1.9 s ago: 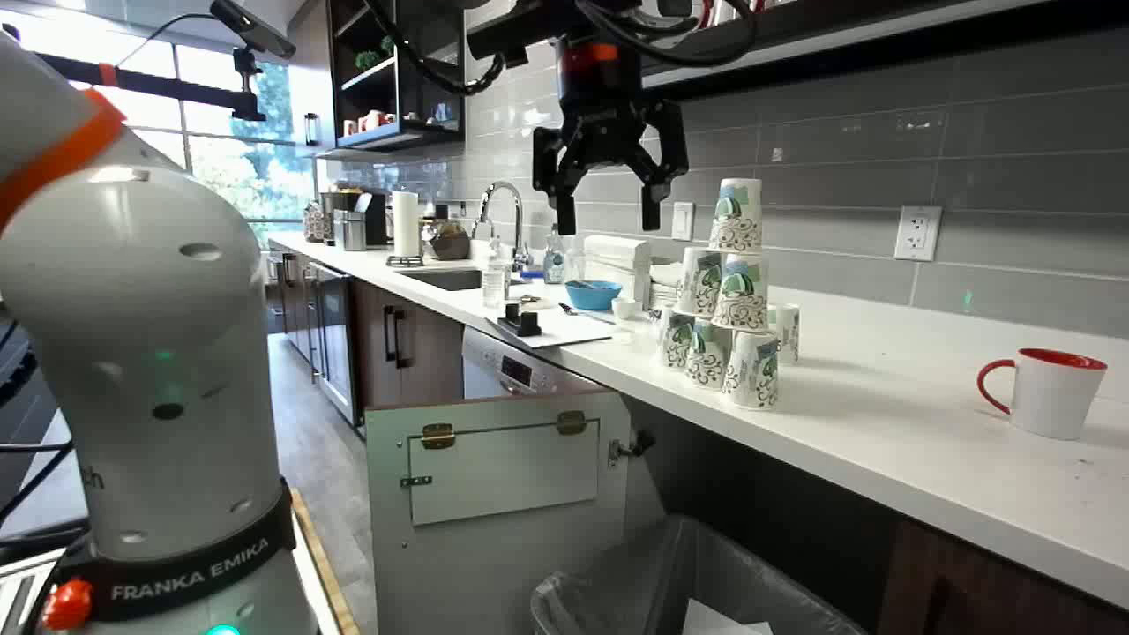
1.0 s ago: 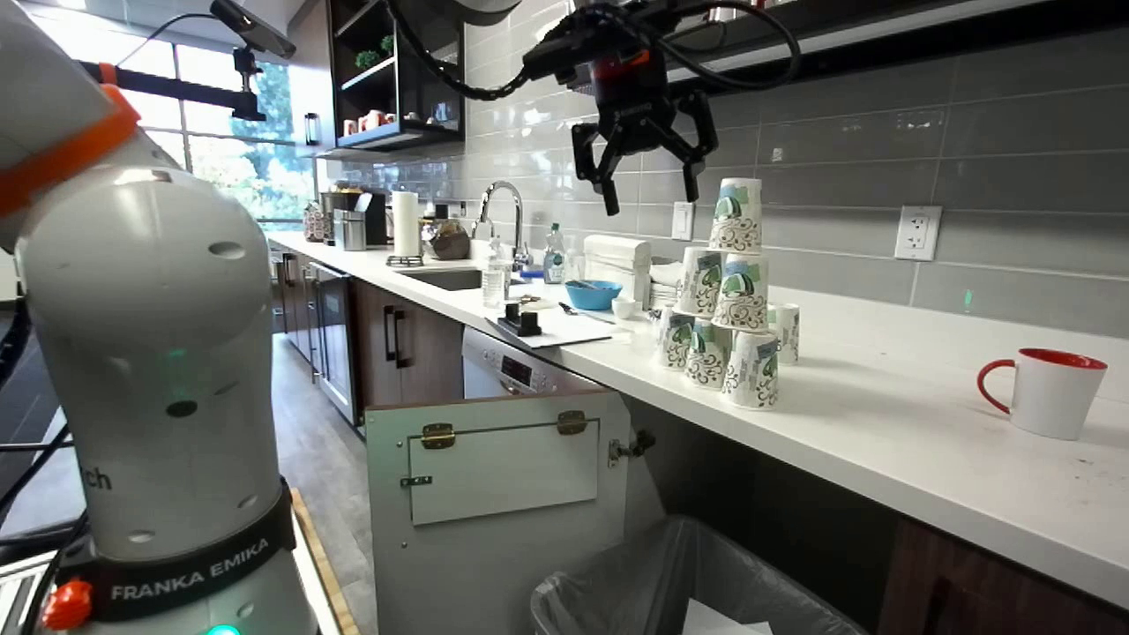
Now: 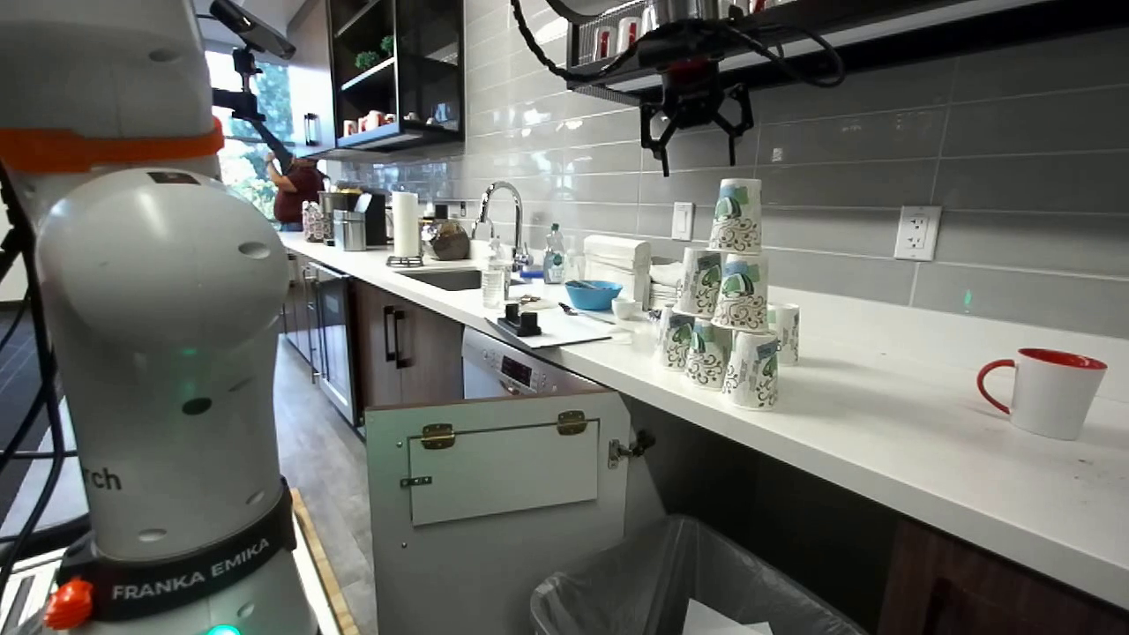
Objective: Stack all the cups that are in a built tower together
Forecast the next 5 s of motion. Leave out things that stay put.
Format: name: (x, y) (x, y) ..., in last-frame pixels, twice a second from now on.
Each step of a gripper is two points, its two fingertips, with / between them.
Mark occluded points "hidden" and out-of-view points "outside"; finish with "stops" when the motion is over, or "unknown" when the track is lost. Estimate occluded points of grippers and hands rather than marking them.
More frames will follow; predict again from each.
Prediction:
patterned paper cup: (736, 215) (736, 215) (736, 215) (739, 215) (743, 210) (755, 195) (755, 213) (746, 247) (743, 278) stops
gripper: (731, 165)/(671, 176) (745, 167)/(687, 175) (766, 169)/(709, 179) (769, 184)/(721, 192) (768, 185)/(729, 192) (779, 163)/(739, 173) (782, 183)/(741, 192) (778, 195)/(729, 202) (778, 204)/(719, 211) (777, 231)/(719, 235) (769, 254)/(727, 255)

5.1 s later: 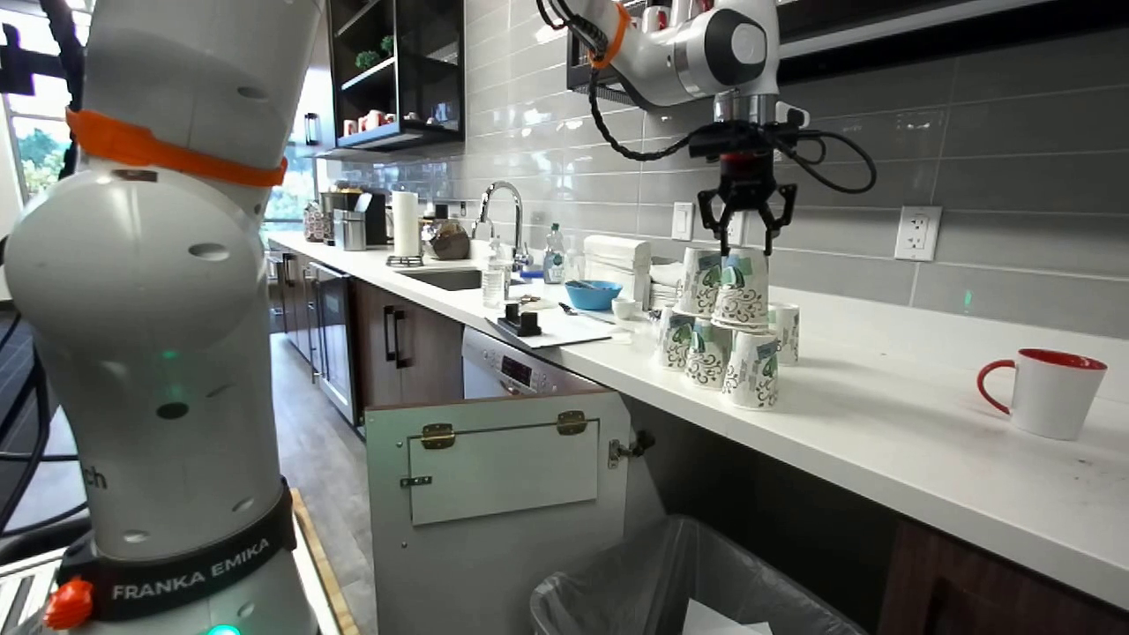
patterned paper cup: (743, 286) (743, 255) (743, 225) (736, 199) (718, 194) (713, 205) (704, 221) (701, 255) (702, 270) stops
patterned paper cup: (743, 293) (743, 262) (744, 232) (738, 206) (720, 201) (714, 212) (706, 228) (701, 262) (700, 277) stops
gripper: (768, 254)/(729, 256) (768, 236)/(729, 239) (767, 189)/(728, 198) (754, 161)/(717, 173) (734, 159)/(698, 170) (731, 173)/(696, 182) (725, 173)/(689, 182) (733, 180)/(681, 191) (732, 204)/(681, 212) (730, 233)/(680, 238) (721, 245)/(686, 248)

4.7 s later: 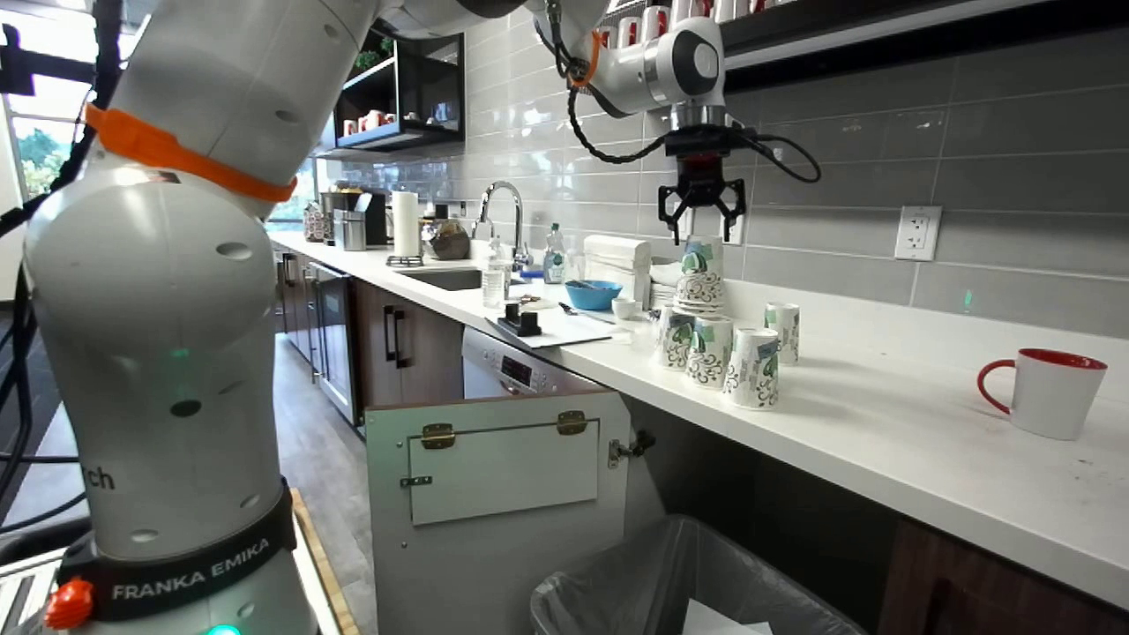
patterned paper cup: (702, 270) (700, 267) (714, 256) (726, 246) (719, 270) (713, 322) (713, 333) (713, 333) (713, 333) (714, 328) (716, 321)
patterned paper cup: (700, 277) (700, 274) (714, 263) (726, 253) (719, 277) (711, 329) (711, 340) (711, 340) (711, 340) (712, 335) (714, 328)
patterned paper cup: (700, 282) (699, 279) (712, 269) (725, 261) (717, 284) (709, 336) (711, 346) (711, 346) (711, 346) (712, 341) (714, 335)
gripper: (727, 241)/(680, 245) (722, 242)/(687, 246) (734, 216)/(698, 221) (750, 221)/(712, 226) (743, 236)/(705, 240) (743, 243)/(692, 247) (739, 253)/(686, 255) (742, 273)/(690, 275) (747, 289)/(695, 290) (742, 303)/(696, 302) (736, 311)/(700, 309)

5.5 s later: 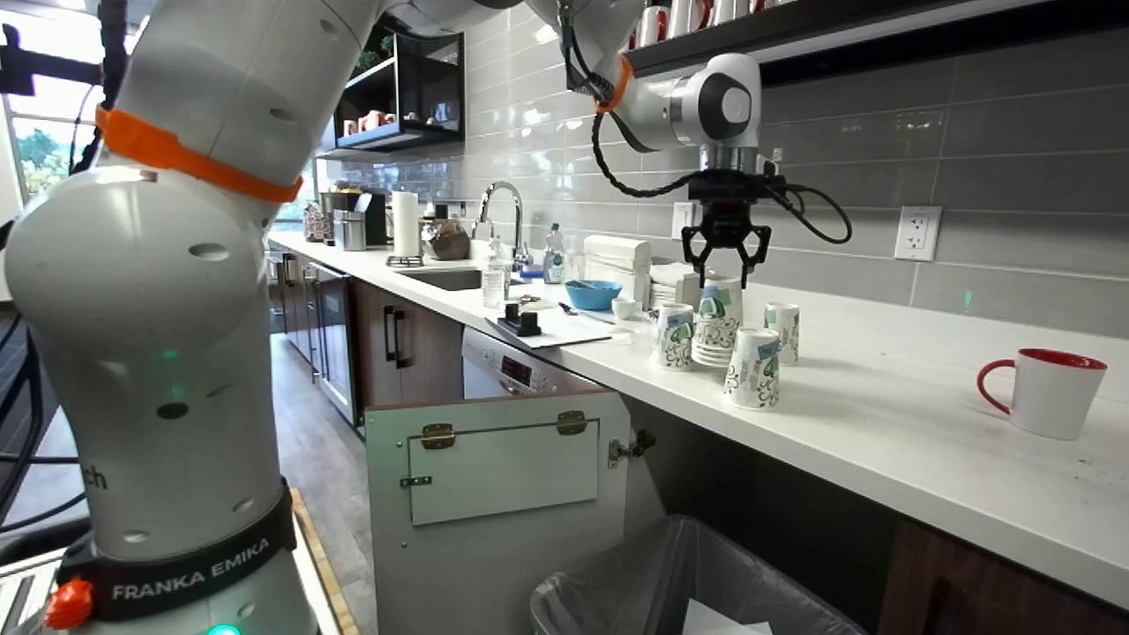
patterned paper cup: (718, 314) (730, 276) (744, 253) (758, 259) (759, 273) (755, 336) (755, 342) (755, 342) (754, 342) (749, 340) (733, 321)
patterned paper cup: (716, 321) (730, 283) (744, 260) (758, 266) (759, 280) (755, 343) (755, 349) (755, 349) (754, 349) (749, 347) (733, 328)
patterned paper cup: (716, 328) (729, 290) (744, 267) (758, 273) (759, 287) (754, 350) (753, 356) (753, 356) (752, 356) (747, 354) (732, 334)
patterned paper cup: (714, 333) (729, 297) (744, 275) (758, 280) (759, 294) (754, 357) (753, 363) (753, 363) (752, 363) (747, 361) (732, 341)
patterned paper cup: (753, 369) (753, 369) (753, 369) (753, 369) (753, 369) (753, 369) (753, 369) (753, 369) (752, 369) (746, 367) (731, 347)
gripper: (743, 287)/(706, 287) (751, 247)/(713, 249) (765, 220)/(725, 225) (780, 228)/(738, 232) (784, 241)/(741, 244) (790, 254)/(731, 257) (781, 275)/(722, 275) (779, 291)/(721, 290) (788, 303)/(729, 302) (779, 314)/(738, 313) (759, 291)/(720, 291)

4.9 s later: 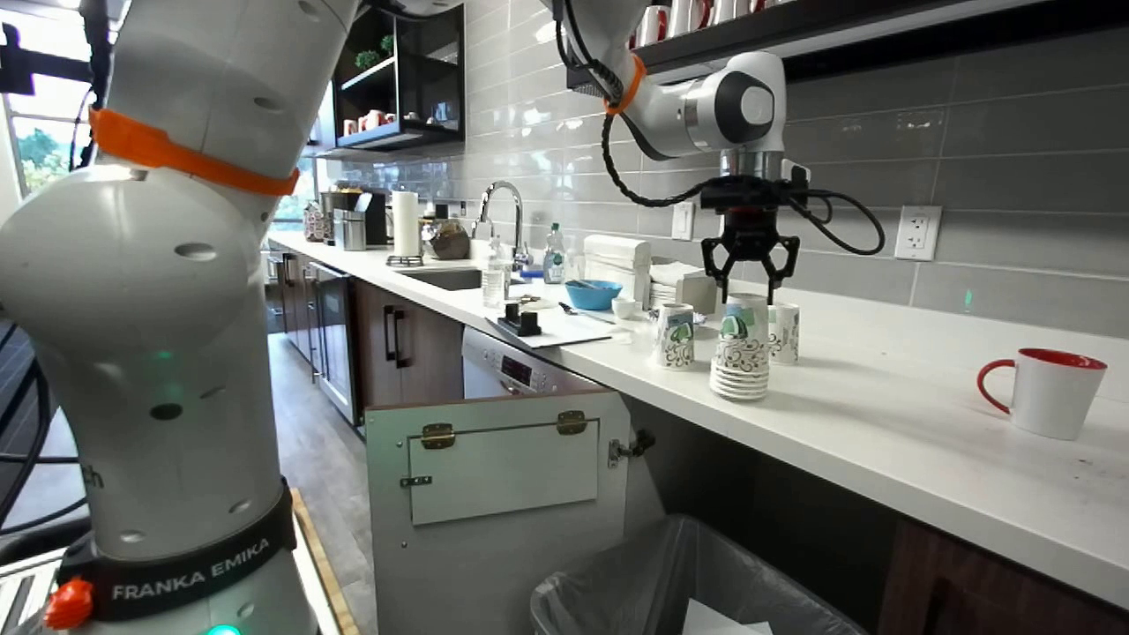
patterned paper cup: (743, 335) (715, 281) (701, 255) (692, 252) (687, 256) (684, 256) (684, 253) (681, 252) (674, 254) stops
patterned paper cup: (743, 342) (716, 288) (701, 262) (692, 259) (687, 262) (684, 261) (684, 258) (681, 257) (674, 259) stops
patterned paper cup: (741, 349) (715, 293) (702, 267) (694, 265) (688, 268) (684, 268) (684, 265) (681, 264) (675, 266) stops
patterned paper cup: (741, 356) (717, 300) (703, 274) (694, 272) (688, 274) (684, 273) (685, 271) (682, 269) (675, 271) stops
patterned paper cup: (739, 363) (717, 306) (704, 280) (695, 277) (688, 280) (684, 279) (685, 276) (682, 275) (675, 277) stops
gripper: (769, 304)/(729, 303) (733, 247)/(696, 252) (719, 219)/(683, 226) (709, 221)/(675, 228) (703, 226)/(670, 232) (699, 227)/(667, 232) (702, 222)/(670, 228) (696, 223)/(664, 228) (689, 225)/(658, 231) stops

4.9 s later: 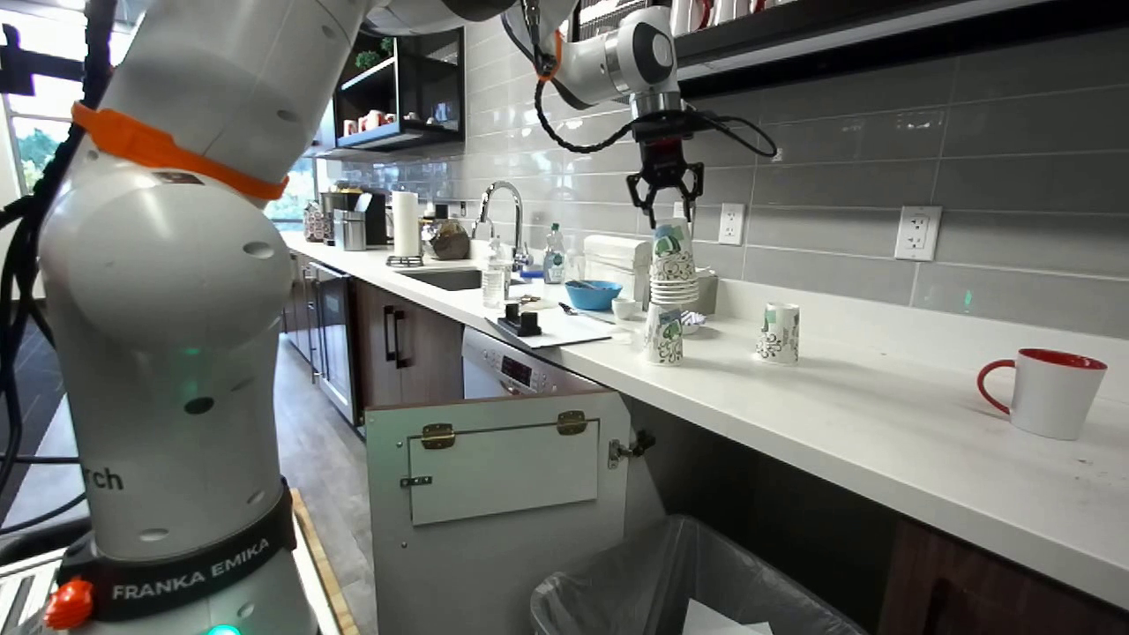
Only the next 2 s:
patterned paper cup: (672, 250) (667, 267) (663, 285) (663, 307) (663, 309)
patterned paper cup: (672, 256) (667, 273) (663, 290) (663, 312) (663, 314)
patterned paper cup: (674, 263) (668, 280) (663, 297) (663, 318) (663, 319)
patterned paper cup: (674, 268) (668, 285) (663, 303) (663, 325) (663, 326)
patterned paper cup: (674, 273) (668, 291) (663, 310) (663, 330) (663, 332)

